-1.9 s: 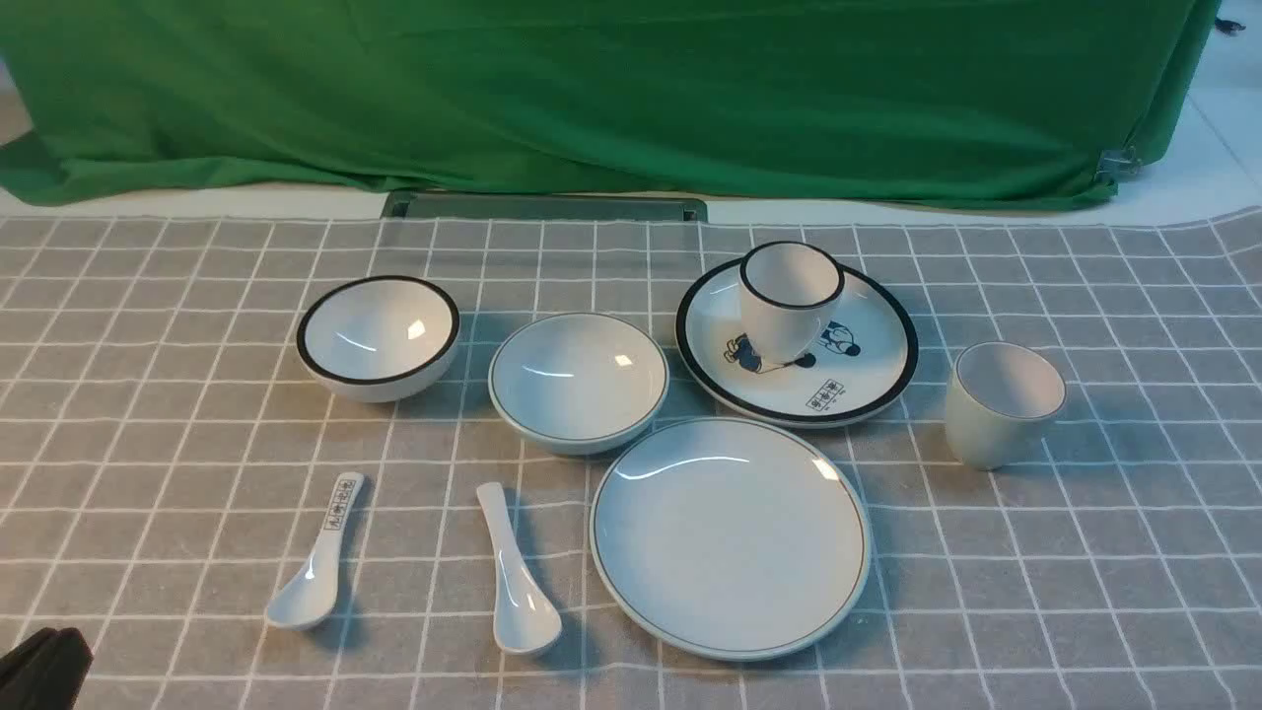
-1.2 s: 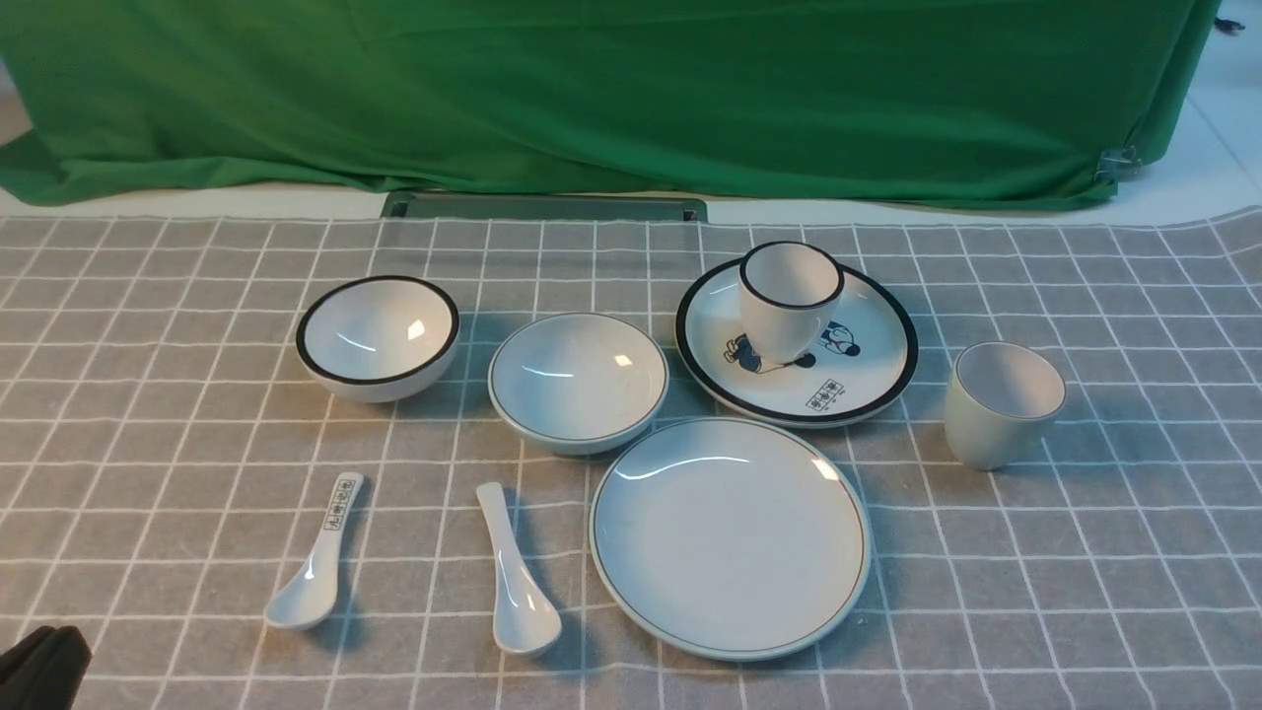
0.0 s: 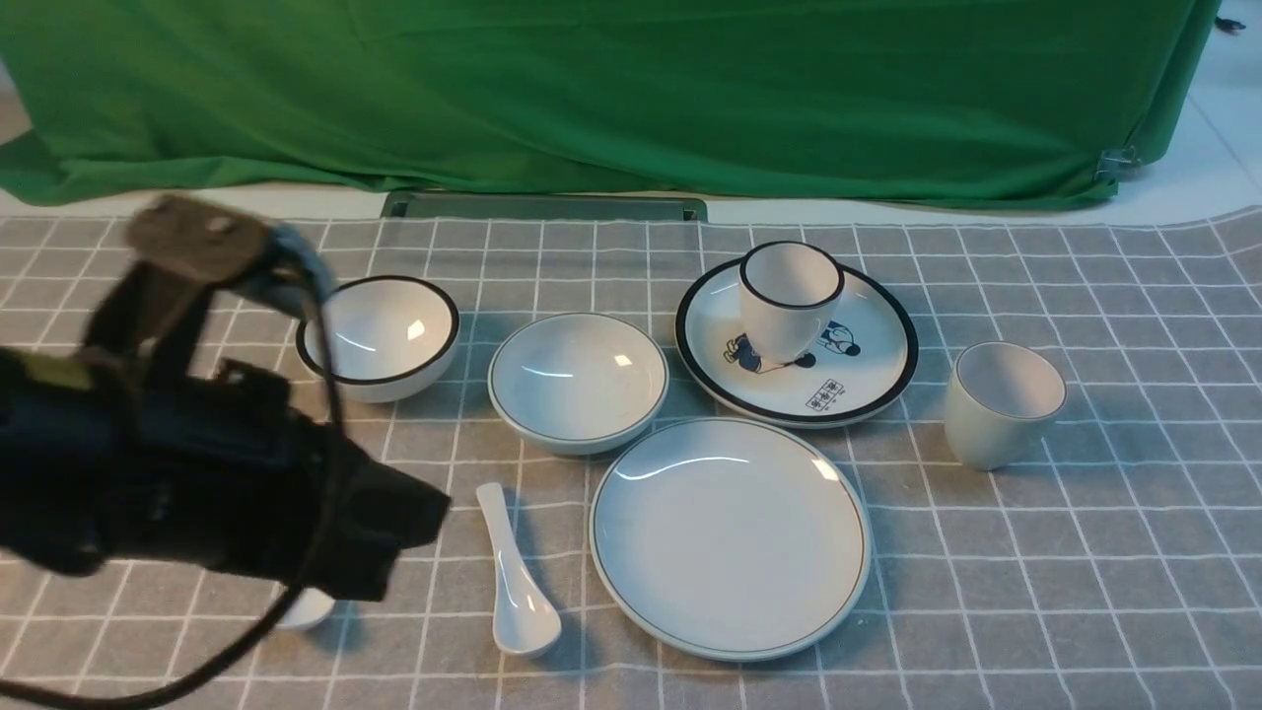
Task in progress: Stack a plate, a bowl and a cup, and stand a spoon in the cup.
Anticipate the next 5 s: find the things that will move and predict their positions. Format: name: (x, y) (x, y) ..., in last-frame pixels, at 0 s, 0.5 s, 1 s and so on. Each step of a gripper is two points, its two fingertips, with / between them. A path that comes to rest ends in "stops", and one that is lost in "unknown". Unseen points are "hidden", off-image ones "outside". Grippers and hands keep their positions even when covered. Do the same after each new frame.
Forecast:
white bowl with thin rim: (578, 383) (578, 383) (577, 379) (573, 363) (650, 429) (721, 494) (737, 507) stops
plain white cup: (1004, 404) (1004, 404) (1004, 404) (1004, 404) (1004, 404) (1004, 404) (1004, 404) (1004, 404) (1004, 404) (960, 393) (878, 393)
robot's left gripper: (397, 531)/(400, 533) (562, 424)/(567, 433) (567, 373)/(563, 437) (571, 416)/(565, 459) (602, 446)/(602, 450) (744, 575)/(744, 580) (752, 573)/(751, 625) (754, 445)/(783, 492) (498, 611)/(499, 613) (480, 609)/(481, 611) (479, 612)/(480, 614)
robot's right gripper: outside outside outside outside outside outside outside (1097, 493)/(1157, 452) (960, 374)/(1006, 347) (969, 417)/(980, 412) (770, 408)/(778, 399)

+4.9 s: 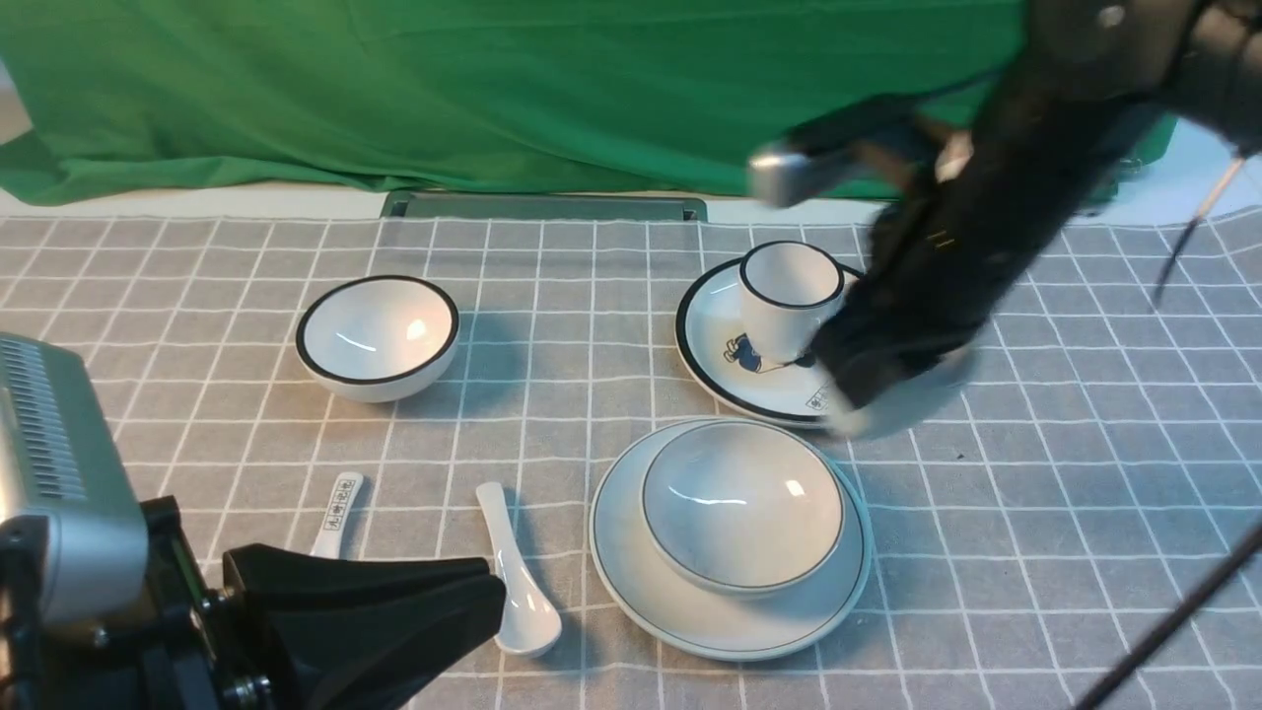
plain white cup: (901, 379) (784, 451) (774, 470) (756, 473) stops
plain white ceramic spoon: (517, 574) (517, 574) (517, 574) (517, 574) (517, 574) (517, 574) (517, 574) (517, 574) (517, 574) (467, 596) (661, 359)
robot's left gripper: (480, 608)/(481, 611) (468, 667)/(469, 669) (466, 672)/(467, 674) (467, 668)/(468, 671) (448, 681)/(449, 683) (493, 635)/(495, 637) (473, 564)/(497, 570) (463, 506)/(537, 512) (457, 540)/(518, 545) (480, 541)/(496, 544) (714, 308)/(731, 316)
robot's right gripper: (864, 366)/(874, 360) (711, 481)/(719, 473) (723, 483)/(733, 472) (716, 504)/(753, 465) (732, 357)/(761, 334) (1087, 426)/(1090, 423) outside outside outside outside outside

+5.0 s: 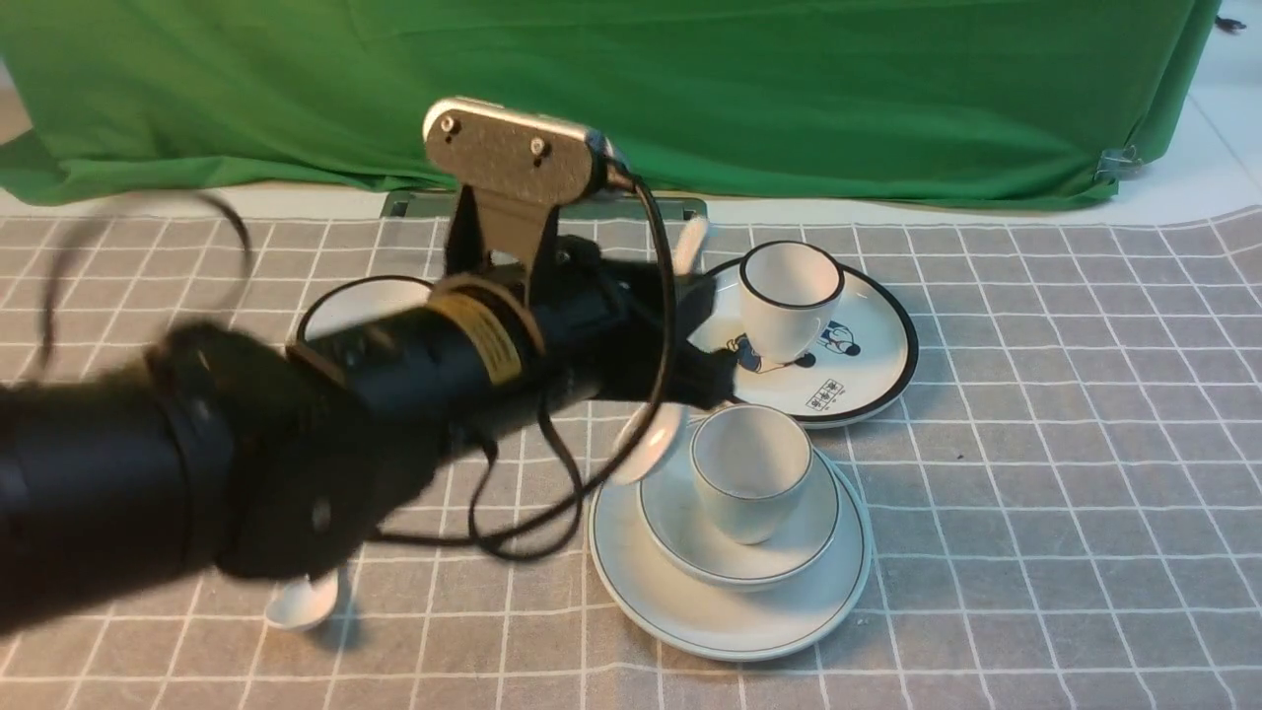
plain white ceramic spoon: (661, 359) (732, 353) (774, 362) (772, 394) (771, 420) stops
robot's left gripper: (714, 308)/(731, 316) (830, 297)/(846, 308) (846, 358)/(861, 367) (833, 396)/(874, 428) (798, 339)/(868, 397) (440, 443)/(441, 445) (337, 651)/(339, 653) outside stops

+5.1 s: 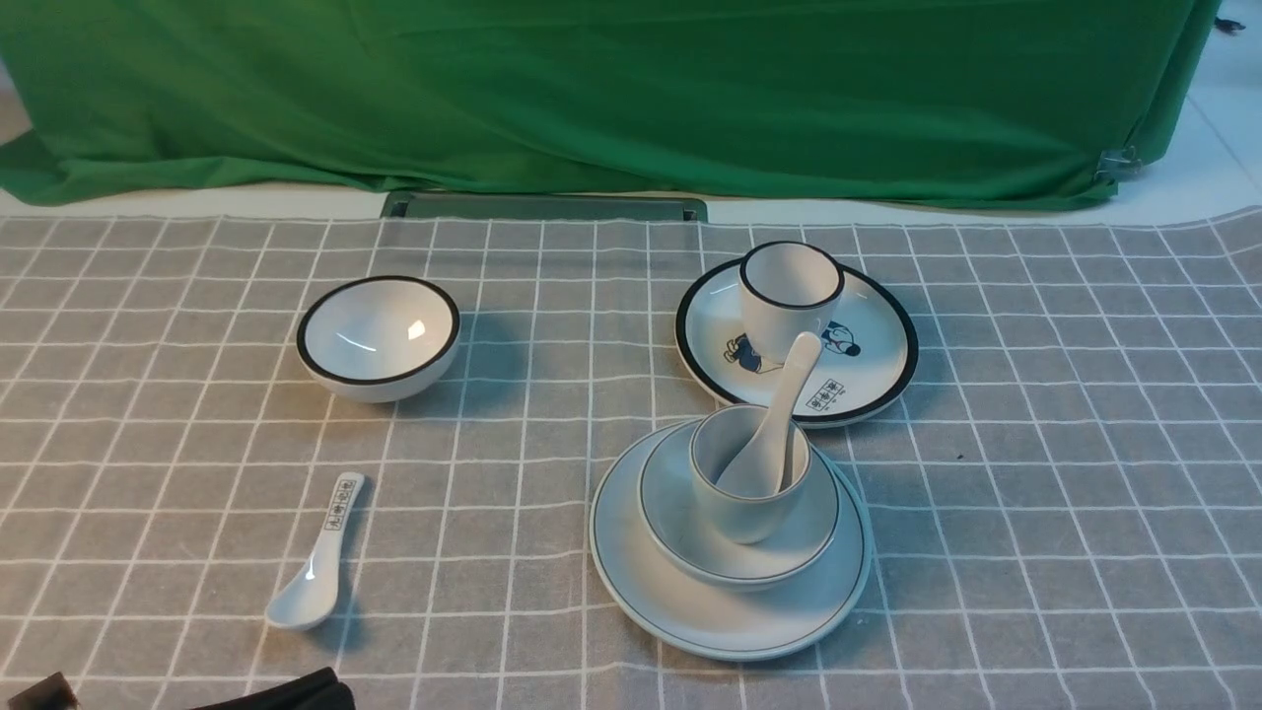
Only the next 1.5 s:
robot's left gripper: outside (135, 552)/(138, 553) (59, 647)/(62, 647) (57, 642)/(59, 642)

